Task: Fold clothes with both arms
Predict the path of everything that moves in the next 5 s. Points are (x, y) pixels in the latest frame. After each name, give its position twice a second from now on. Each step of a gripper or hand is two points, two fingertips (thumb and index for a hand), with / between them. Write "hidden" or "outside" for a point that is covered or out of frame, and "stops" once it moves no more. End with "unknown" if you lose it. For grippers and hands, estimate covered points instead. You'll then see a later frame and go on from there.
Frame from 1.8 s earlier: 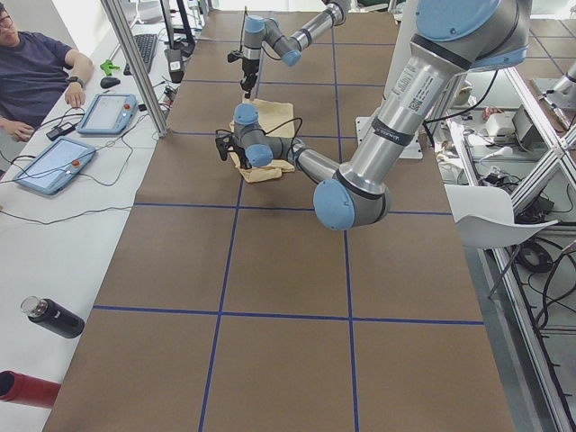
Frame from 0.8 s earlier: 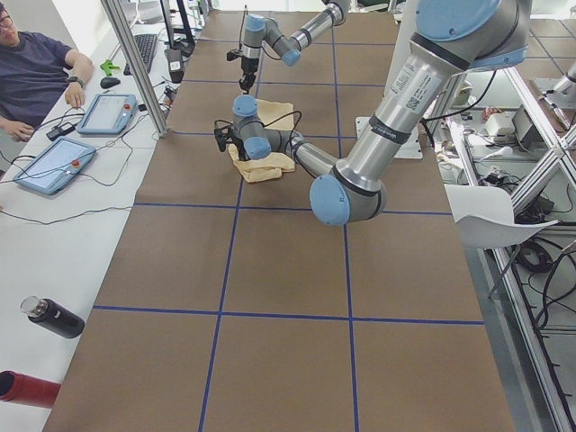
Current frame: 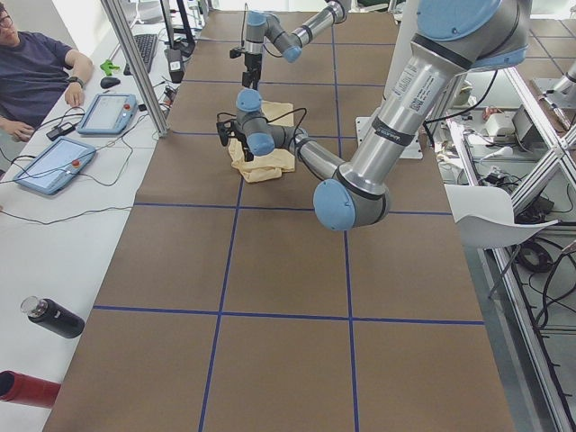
pale yellow shirt: (265, 140) (265, 140) (265, 140) (265, 140) (265, 140) (265, 140) (265, 140) (268, 139) (280, 131) (293, 124) (303, 120)
robot's right gripper: (248, 94)/(255, 89) (273, 92)/(279, 87) (292, 109)/(298, 102) (293, 110)/(297, 105) (291, 107)/(293, 105) (292, 106)/(292, 106) (293, 104)/(293, 104) (294, 104)/(294, 104) (310, 105)/(310, 105) (337, 96)/(337, 95) (366, 95)/(366, 95)

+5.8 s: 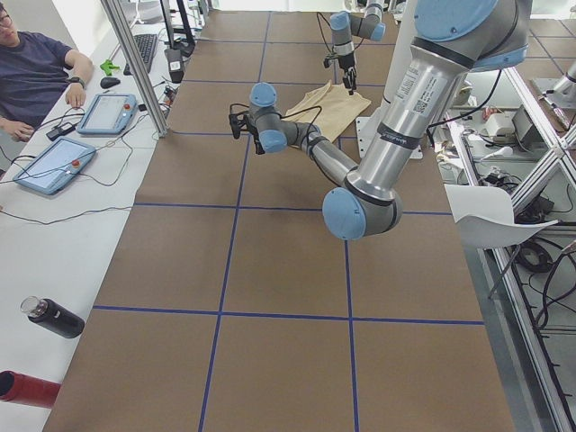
pale yellow shirt: (321, 114) (321, 114) (321, 114) (321, 114) (321, 114) (321, 114) (321, 114) (320, 115) (317, 116) (314, 117) (302, 123)
robot's left gripper: (265, 147)/(260, 127) (305, 133)/(297, 115) (328, 141)/(319, 124) (329, 150)/(320, 135) (328, 151)/(320, 138) (327, 151)/(321, 140) (326, 151)/(321, 142) (323, 147)/(322, 145) (314, 139)/(314, 139) (294, 139)/(293, 139) (266, 144)/(266, 144)
robot's right gripper: (343, 92)/(347, 87) (313, 78)/(317, 74) (302, 75)/(306, 71) (301, 76)/(304, 71) (301, 76)/(304, 71) (301, 76)/(304, 71) (300, 76)/(304, 72) (300, 76)/(304, 72) (298, 75)/(302, 70) stops

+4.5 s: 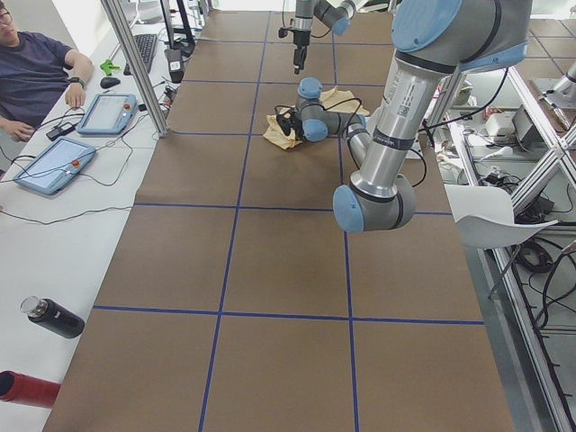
pale yellow shirt: (315, 117) (302, 122) (291, 129) (283, 133) stops
robot's left gripper: (294, 139)/(294, 139) (267, 144)/(267, 143) (244, 146)/(243, 145) (235, 150)/(234, 145) (244, 155)/(239, 136) (254, 157)/(250, 138) (257, 163)/(253, 144) stops
robot's right gripper: (297, 73)/(301, 69) (296, 73)/(301, 68) (296, 73)/(301, 68) (296, 73)/(300, 69) (296, 79)/(300, 74) (308, 103)/(306, 91) (318, 116)/(313, 103) (321, 121)/(315, 107) (323, 120)/(317, 106) (321, 117)/(316, 104) (316, 110)/(312, 96)

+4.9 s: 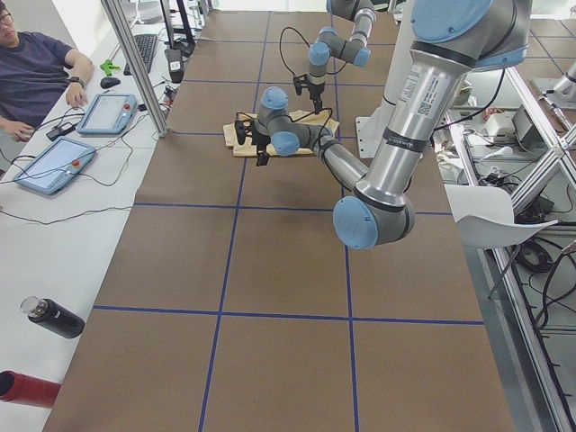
robot's right gripper: (317, 112)/(312, 98) (313, 106)/(309, 93) (310, 115)/(304, 103) (318, 120)/(312, 109) (316, 120)/(314, 114) (315, 118)/(314, 116) (314, 116)/(314, 116) (315, 108)/(315, 108) (317, 105)/(316, 103) (306, 104)/(302, 95) (285, 110)/(281, 97)

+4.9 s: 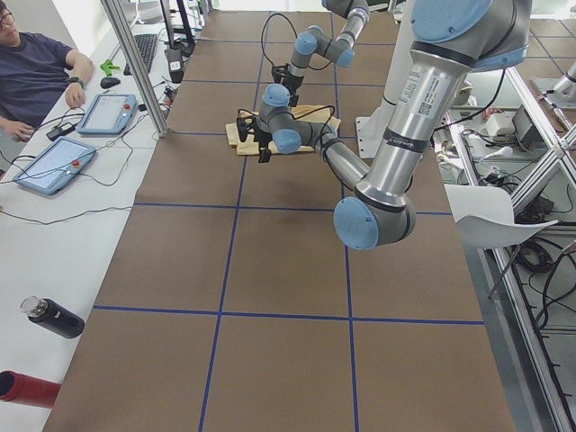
hand on the left: (34, 130)/(29, 139) (34, 130)/(29, 139) (34, 130)/(29, 139) (34, 130)/(29, 139) (34, 130)/(29, 139) (35, 129)/(30, 139) (36, 129)/(31, 139) (36, 129)/(31, 139) (38, 126)/(34, 136) (44, 109)/(42, 119) (52, 81)/(54, 93)
hand on the right: (67, 101)/(73, 107) (67, 101)/(73, 107) (67, 101)/(73, 107) (67, 101)/(73, 107) (66, 101)/(73, 107) (65, 100)/(71, 107) (64, 99)/(71, 106) (66, 99)/(72, 106) (61, 98)/(68, 104) (53, 97)/(59, 105) (42, 97)/(47, 106)
robot's left gripper: (260, 161)/(256, 142) (260, 163)/(256, 144) (260, 164)/(256, 145) (260, 164)/(256, 145) (260, 164)/(256, 145) (261, 163)/(257, 143) (263, 160)/(259, 141) (289, 147)/(283, 127) (318, 141)/(311, 122) (328, 146)/(320, 128) (330, 150)/(323, 132)
robot's right gripper: (290, 109)/(285, 96) (268, 116)/(264, 103) (259, 121)/(256, 107) (258, 116)/(254, 102) (255, 105)/(251, 93) (258, 98)/(254, 86) (268, 93)/(264, 83) (281, 86)/(281, 76) (288, 82)/(289, 74) stops

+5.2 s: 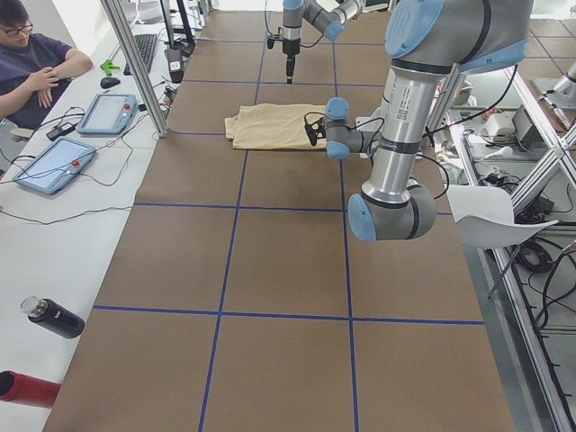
hand on the left: (54, 72)/(59, 84) (52, 74)/(56, 85) (50, 76)/(54, 86) (49, 77)/(52, 87) (49, 77)/(53, 87) (49, 77)/(54, 87) (50, 77)/(54, 86) (50, 77)/(55, 86) (51, 77)/(56, 86) (56, 82)/(61, 91) (64, 91)/(68, 100)
hand on the right: (39, 97)/(42, 107) (41, 97)/(45, 107) (44, 96)/(48, 107) (46, 95)/(49, 107) (46, 95)/(49, 107) (47, 95)/(49, 107) (47, 95)/(49, 107) (47, 95)/(49, 107) (48, 95)/(49, 106) (43, 78)/(43, 85) (34, 49)/(32, 48)
robot's right gripper: (290, 83)/(291, 75) (290, 83)/(291, 75) (290, 83)/(291, 75) (290, 83)/(292, 75) (292, 85)/(294, 77) (304, 94)/(309, 86) (319, 108)/(327, 99) (323, 116)/(331, 106) (322, 118)/(331, 108) stops

